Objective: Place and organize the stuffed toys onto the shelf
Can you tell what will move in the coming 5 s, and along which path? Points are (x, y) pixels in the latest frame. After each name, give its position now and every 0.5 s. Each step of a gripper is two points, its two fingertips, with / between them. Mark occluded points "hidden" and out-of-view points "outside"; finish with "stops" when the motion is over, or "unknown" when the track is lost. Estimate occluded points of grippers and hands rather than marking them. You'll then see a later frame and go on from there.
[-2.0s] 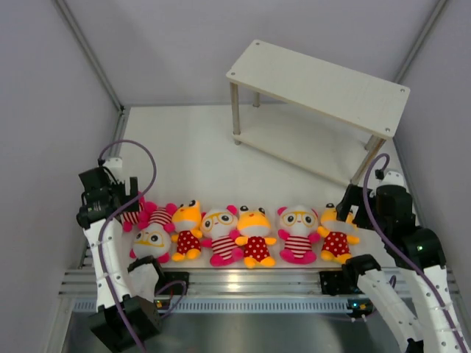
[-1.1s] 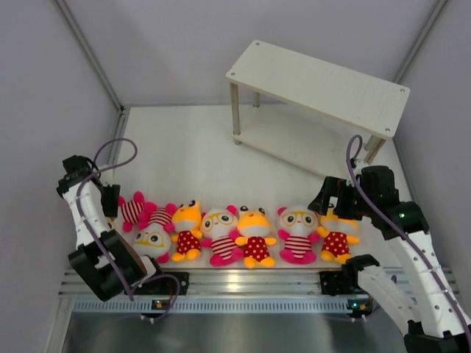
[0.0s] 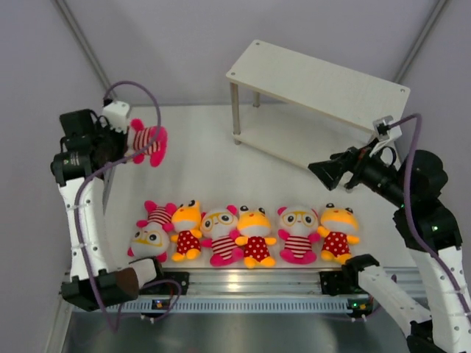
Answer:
pink striped panda plush: (136, 141) (175, 155) (191, 171) (209, 180) (299, 88) (350, 74) (362, 83) (373, 90) (379, 86) stops
robot's left gripper: (127, 148)/(127, 148) (193, 170)/(193, 170) (191, 178)/(191, 178) (183, 173)/(193, 187) (130, 160)/(160, 174) (133, 173)/(162, 185) (133, 174)/(161, 186) (133, 176)/(162, 189) (134, 176)/(162, 189) (135, 194)/(161, 206) (131, 202)/(158, 209)
robot's right gripper: (309, 163)/(330, 155) (239, 196)/(252, 167) (217, 201)/(220, 173) (216, 187)/(216, 186) (291, 79)/(292, 78) (357, 111)/(359, 111) (358, 108)/(359, 108) (371, 105)/(372, 105) (367, 109)/(392, 102) (369, 95)/(405, 82) (237, 248)/(240, 226)

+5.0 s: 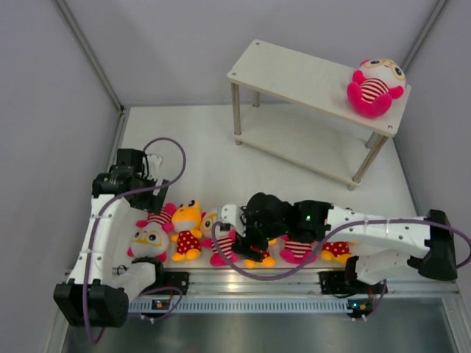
pink striped panda plush: (222, 235) (222, 235) (217, 214) (212, 192) (292, 68) (307, 66) (319, 73) stops
pink striped panda plush: (298, 234) (298, 234) (298, 234) (298, 234) (298, 234) (298, 234) (298, 234) (298, 234) (298, 234) (298, 234) (270, 195)
orange polka-dot frog plush: (255, 236) (255, 236) (257, 238) (259, 240) (247, 240) stops
robot's left gripper: (131, 202)/(158, 209) (123, 215)/(150, 222) (121, 216)/(148, 223) (122, 213)/(149, 220) (123, 213)/(150, 219) (122, 212)/(149, 219) (122, 212)/(149, 219) (124, 212)/(151, 219) (122, 213)/(149, 221) (122, 216)/(148, 225) (124, 212)/(151, 221)
robot's right gripper: (239, 255)/(240, 232) (233, 268)/(234, 248) (236, 255)/(236, 254) (221, 192)/(221, 190) (304, 60)/(305, 59) (312, 73)/(313, 71) (323, 81)/(341, 54) (286, 116)/(308, 82) (286, 244)/(305, 227) (297, 258)/(315, 258) (288, 229)/(289, 229)

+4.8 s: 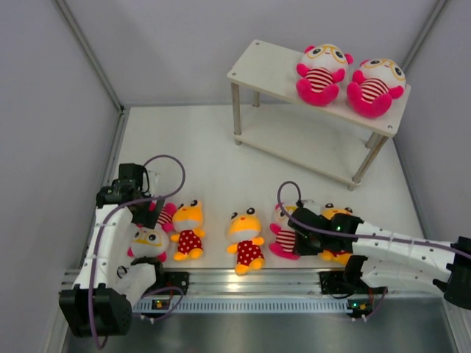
pink striped panda plush: (291, 231) (239, 139) (183, 169) (184, 162) (185, 160) (186, 160) (187, 165) (189, 176) stops
robot's left gripper: (122, 217)/(148, 225) (130, 177)/(159, 187) (153, 158)/(177, 174) (151, 159)/(176, 171) (158, 165)/(176, 174) (171, 172)/(172, 173) (169, 171)/(169, 172) (170, 177)/(170, 177) stops
robot's right gripper: (295, 251)/(296, 251) (256, 173)/(257, 172) (203, 188)/(204, 187) (202, 183)/(203, 182) (203, 184)/(204, 183) (204, 182)/(205, 181) (202, 204)/(216, 182) (226, 214)/(230, 176) (203, 220)/(203, 194) (197, 215)/(197, 201) (189, 215)/(190, 196)

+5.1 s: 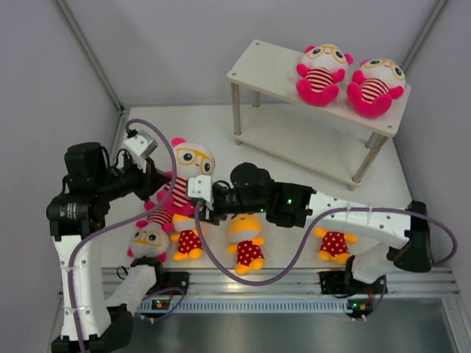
pink striped panda plush: (187, 176) (181, 176) (203, 120) (234, 70) (268, 46) (275, 53) stops
pink striped panda plush: (153, 232) (153, 232) (153, 232) (153, 232) (153, 232) (153, 232) (153, 232) (154, 231) (159, 225) (163, 184) (186, 201)
robot's left gripper: (169, 176)/(169, 176) (165, 175)/(166, 175) (139, 165)/(162, 174) (127, 174)/(152, 183) (129, 176)/(153, 184) (129, 176)/(154, 185) (126, 205)/(150, 214) (130, 230)/(152, 237) (152, 231)/(153, 232) (151, 191)/(152, 192) (170, 204)/(170, 205)
robot's right gripper: (189, 215)/(189, 198) (189, 198)/(189, 197) (213, 132)/(213, 130) (245, 55)/(245, 54) (280, 63)/(281, 60) (282, 69)/(288, 56) (285, 63)/(308, 30) (246, 127)/(264, 89) (236, 166)/(251, 132) (216, 178)/(227, 144) (217, 183)/(214, 150)

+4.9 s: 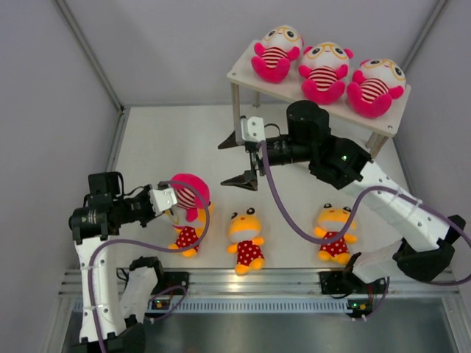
pink striped panda plush: (377, 87) (377, 87) (377, 87) (377, 87) (377, 87) (377, 87) (377, 87) (372, 86) (358, 84) (349, 83) (346, 82)
pink striped panda plush: (325, 71) (325, 71) (325, 71) (325, 71) (325, 71) (325, 71) (325, 71) (325, 71) (315, 70) (308, 68) (305, 67)
pink striped panda plush: (186, 201) (189, 206) (190, 205) (188, 205) (203, 193) (286, 80) (445, 61) (424, 81) (402, 83) (393, 82) (390, 85)
robot's left gripper: (170, 204)/(170, 205) (171, 206)/(172, 207) (171, 207)/(172, 208) (171, 207)/(171, 208) (160, 196)/(171, 218) (139, 178)/(163, 196) (145, 188)/(168, 204) stops
robot's right gripper: (220, 184)/(218, 150) (185, 185)/(179, 163) (195, 194)/(187, 171) (184, 196)/(181, 186) (203, 182)/(203, 180) (297, 79)/(299, 78) (468, 50)/(470, 50) (419, 86)/(421, 86) (404, 81)/(406, 82) (392, 84)/(394, 84) (384, 97)/(385, 97)

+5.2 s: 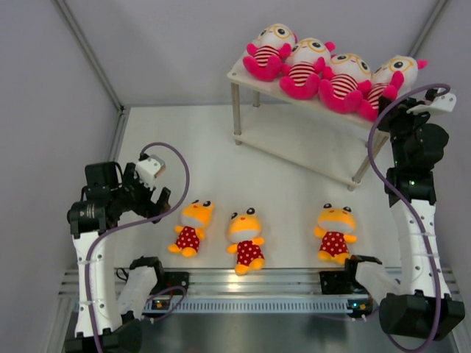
orange polka-dot frog plush: (246, 240) (246, 240) (246, 240) (246, 240) (246, 240) (246, 240) (246, 240) (245, 237) (247, 180) (258, 129) (271, 124)
robot's left gripper: (148, 190)/(170, 206) (148, 190)/(170, 207) (149, 190)/(171, 207) (149, 191)/(171, 207) (146, 202)/(168, 216) (142, 212)/(166, 224) stops
robot's right gripper: (384, 97)/(385, 97) (379, 92)/(380, 92) (376, 102)/(398, 109) (389, 103)/(421, 114) (374, 113)/(410, 102) (249, 246)/(249, 218) (259, 277)/(254, 252) (254, 262)/(253, 258) (243, 194)/(243, 193) (260, 146)/(261, 145) (267, 135)/(268, 134)

